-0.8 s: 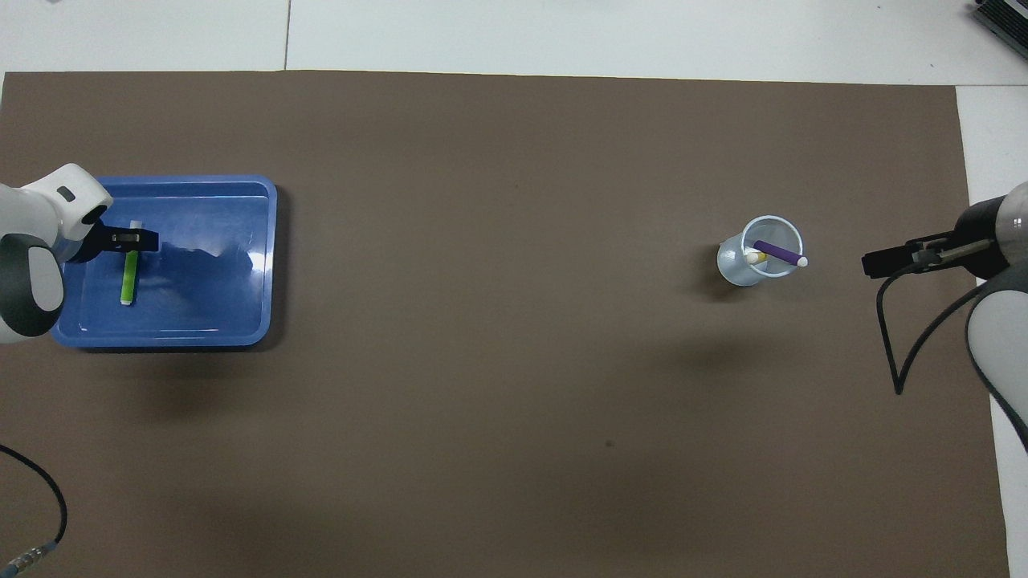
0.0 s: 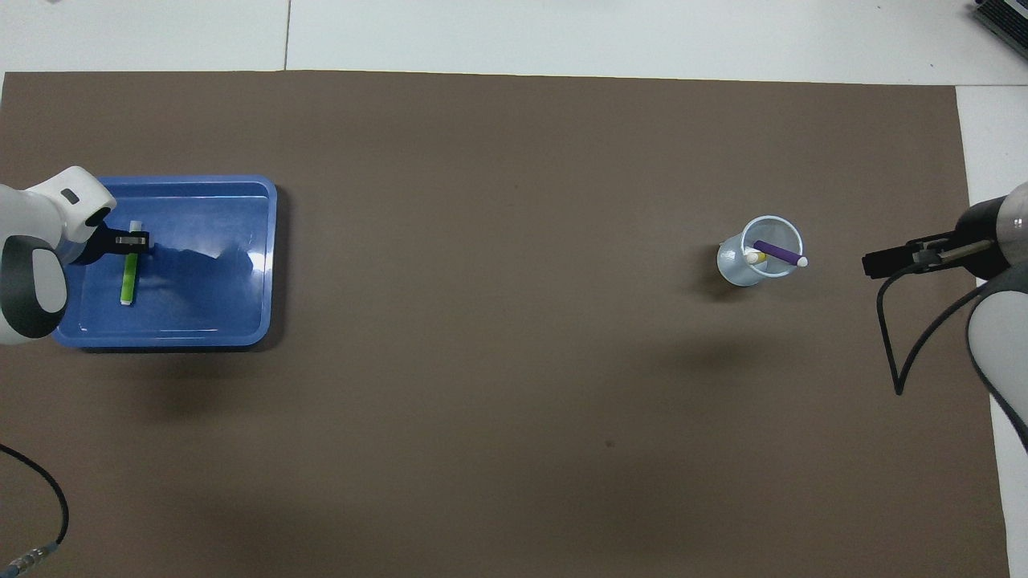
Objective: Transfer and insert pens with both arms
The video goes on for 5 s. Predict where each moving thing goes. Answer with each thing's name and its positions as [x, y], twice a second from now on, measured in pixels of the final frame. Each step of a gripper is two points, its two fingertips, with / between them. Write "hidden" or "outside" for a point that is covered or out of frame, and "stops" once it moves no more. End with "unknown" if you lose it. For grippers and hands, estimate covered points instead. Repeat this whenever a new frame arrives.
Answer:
green pen: [132, 263] [135, 263] [133, 253] [140, 231] [179, 225] [260, 232] [377, 239] [484, 242] [571, 242] [620, 244] [627, 236]
robot's left gripper: [147, 245]/[121, 245] [143, 245]/[131, 245] [136, 239]/[125, 239] [145, 208]/[134, 209] [176, 200]/[166, 205] [242, 207]/[233, 215] [360, 226]/[353, 237] [464, 233]/[462, 246] [543, 231]/[542, 244] [593, 236]/[593, 250] [600, 227]/[601, 240]
robot's right gripper: [944, 249]/[869, 265] [944, 249]/[869, 265] [943, 250]/[869, 265] [939, 251]/[865, 267] [918, 255]/[847, 271] [867, 265]/[806, 272] [795, 261]/[746, 258] [702, 242]/[653, 220] [687, 231]/[645, 211] [675, 225]/[633, 208] [665, 222]/[635, 209]

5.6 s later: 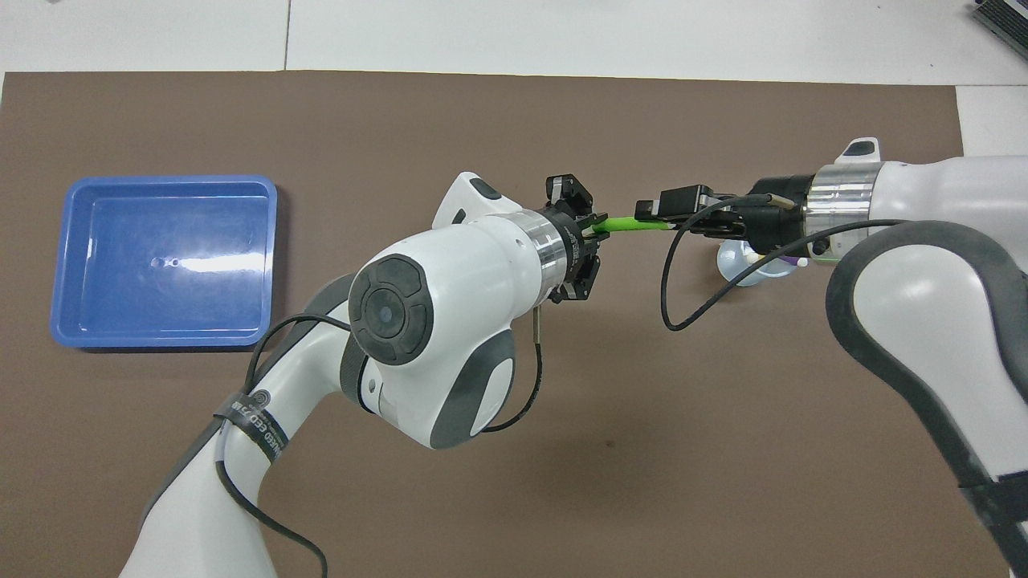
green pen: [628, 225] [628, 225] [628, 225] [630, 227] [695, 237] [770, 244] [791, 240] [777, 230] [774, 237] stops
robot's left gripper: [601, 215]/[602, 229] [600, 216]/[602, 229] [602, 215]/[604, 228] [602, 210]/[605, 233] [587, 180]/[599, 253] [560, 176]/[574, 248] [509, 154]/[522, 227] [454, 157]/[452, 231] [390, 185]/[363, 252] [258, 215]/[206, 268] [177, 253]/[109, 295]
robot's right gripper: [659, 220]/[637, 211] [652, 217]/[638, 212] [649, 215]/[640, 212] [655, 218]/[646, 215] [696, 222]/[686, 221] [805, 226]/[792, 228] [832, 217]/[819, 219] [809, 207]/[797, 210] [802, 213]/[775, 217] [837, 208]/[776, 217] [923, 222]/[851, 231]

